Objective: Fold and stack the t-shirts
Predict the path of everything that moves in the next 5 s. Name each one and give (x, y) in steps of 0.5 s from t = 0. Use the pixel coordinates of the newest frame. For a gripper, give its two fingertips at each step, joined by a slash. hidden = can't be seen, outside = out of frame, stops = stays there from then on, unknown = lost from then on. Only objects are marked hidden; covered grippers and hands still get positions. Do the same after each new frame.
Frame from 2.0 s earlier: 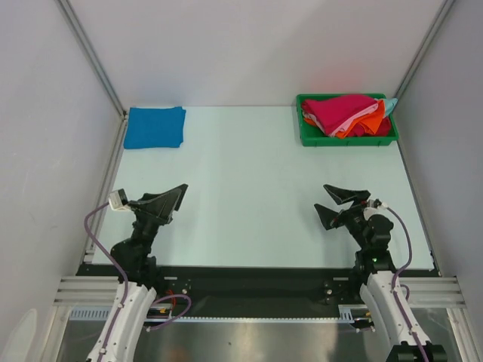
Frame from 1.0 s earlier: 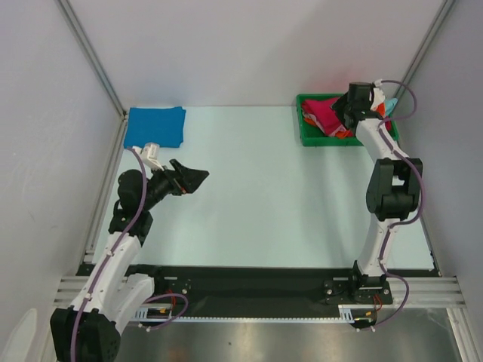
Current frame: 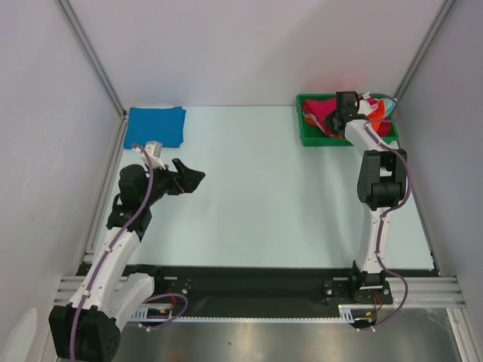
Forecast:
crimson t-shirt: (334, 112) (332, 104) (315, 69) (309, 173) (310, 209) (311, 213) (311, 213) (311, 212) (311, 211) (310, 209) (296, 207)
robot's left gripper: (184, 174)/(203, 173) (176, 177)/(195, 171) (175, 189)/(192, 181) (191, 194)/(200, 192) (256, 231)/(269, 236) (300, 237)/(312, 244) (307, 245)/(316, 249) (302, 246)/(302, 246) (297, 229)/(297, 229) (294, 220)/(294, 220) (246, 199)/(246, 199)
robot's right gripper: (327, 121)/(331, 126) (336, 75)/(336, 75) (343, 0)/(343, 0) (326, 101)/(328, 103) (325, 175)/(344, 184) (335, 204)/(349, 212) (334, 211)/(347, 219) (332, 209)/(343, 216) (321, 194)/(333, 200) (322, 221)/(334, 226) (320, 218)/(320, 218)

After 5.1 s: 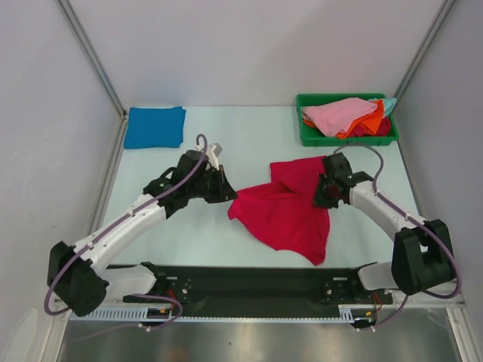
crimson t-shirt: (292, 207) (277, 199) (276, 200) (276, 199) (223, 153) (175, 134) (160, 146) (187, 150) (249, 179) (252, 184) (252, 186)
robot's left gripper: (236, 195)/(236, 195) (222, 214)/(222, 214) (222, 204)/(222, 204) (217, 201)/(217, 201) (154, 130)/(154, 130) (22, 124)/(22, 124) (8, 106)/(8, 106) (135, 120)/(135, 120) (261, 220)/(261, 220) (305, 217)/(307, 217) (193, 189)/(204, 183)
robot's right gripper: (315, 205)/(315, 205) (301, 211)/(315, 214) (256, 213)/(273, 215) (272, 212)/(272, 212) (294, 105)/(294, 105) (318, 24)/(318, 24) (245, 21)/(245, 21) (298, 59)/(298, 59) (323, 158)/(323, 158) (329, 131)/(329, 131) (317, 170)/(335, 175)

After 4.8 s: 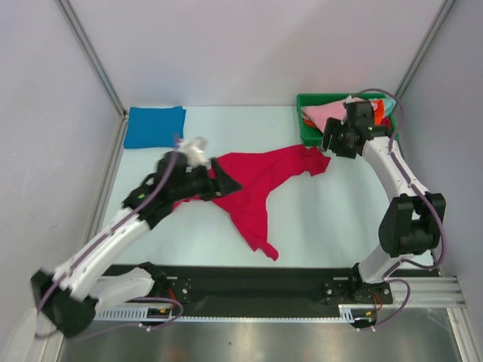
robot's left gripper: (232, 191)/(243, 188) (179, 196)/(196, 187) (178, 206)/(194, 198) (179, 204)/(195, 196) (182, 204)/(196, 193) (172, 218)/(181, 206) (165, 221)/(173, 211) (170, 209)/(170, 209) (168, 200)/(168, 200) (176, 207)/(176, 207) (177, 208)/(177, 208)
robot's right gripper: (320, 149)/(337, 154) (280, 233)/(296, 233) (269, 252)/(280, 250) (278, 251)/(278, 251) (330, 220)/(330, 220) (330, 223)/(330, 223) (326, 225)/(326, 225) (325, 223)/(325, 223) (278, 231)/(278, 231) (270, 254)/(275, 253) (261, 243)/(272, 242)

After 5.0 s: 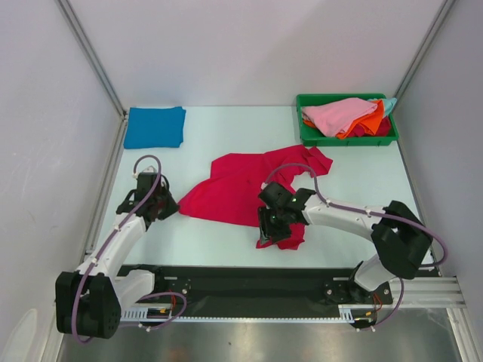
crimson t-shirt: (257, 193) (257, 193) (257, 193) (257, 193) (257, 193) (257, 193) (258, 192) (266, 174) (232, 158) (230, 144) (245, 200)
robot's left gripper: (177, 208)/(177, 208) (179, 204)/(179, 204) (180, 206)/(180, 206) (184, 208)/(184, 208) (186, 209)/(186, 209) (186, 209)/(186, 209) (185, 209)/(185, 209) (165, 180)/(165, 180) (113, 114)/(113, 114) (88, 86)/(88, 86) outside
robot's right gripper: (261, 243)/(272, 242) (257, 236)/(266, 239) (256, 237)/(264, 243) (252, 236)/(260, 242) (255, 240)/(261, 244) (260, 241)/(263, 244) (266, 228)/(266, 228) (348, 161)/(348, 161) (376, 114)/(376, 114) (410, 77)/(410, 77) outside

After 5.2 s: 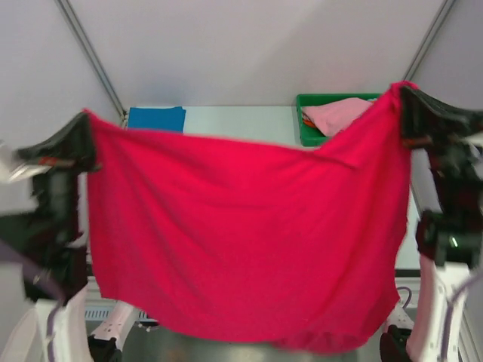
crimson t-shirt: (253, 230) (260, 219) (255, 212) (255, 214) (253, 219) (253, 222) stops
robot's left gripper: (85, 109)/(85, 109) (169, 154)/(169, 154) (162, 148)/(162, 148) (164, 156)/(164, 156) (160, 169)/(160, 169) (159, 176)/(159, 176) (160, 183)/(160, 183) (160, 186)/(160, 186) (159, 187)/(159, 187) (159, 191)/(159, 191) (160, 193)/(160, 193)
robot's right gripper: (406, 82)/(406, 82) (328, 130)/(328, 130) (320, 126)/(320, 126) (319, 143)/(319, 143) (327, 163)/(327, 163) (329, 175)/(329, 175) (330, 185)/(330, 185) (330, 190)/(330, 190) (331, 194)/(331, 194) (332, 200)/(332, 200) (333, 200)/(333, 200)

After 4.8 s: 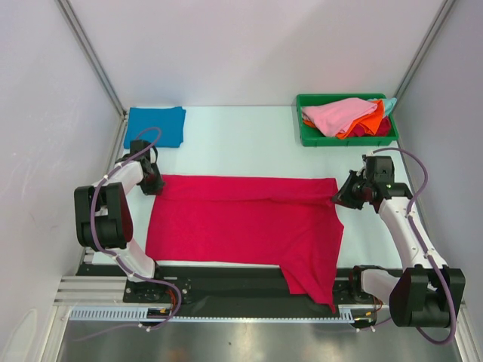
robot's left gripper: (160, 193)/(160, 193) (159, 191)/(159, 191) (146, 193)/(158, 188) (163, 176)/(171, 172) (171, 179)/(178, 176) (170, 180)/(177, 176) (168, 179)/(175, 176) (152, 174)/(162, 170) (182, 203)/(191, 200) stops
robot's right gripper: (333, 200)/(333, 200) (334, 201)/(334, 201) (335, 206)/(340, 210) (333, 188)/(342, 194) (333, 178)/(342, 183) (332, 183)/(336, 186) (336, 180)/(338, 182) (342, 176)/(355, 183) (305, 209)/(313, 209) (306, 225)/(309, 225) (310, 213)/(314, 214)

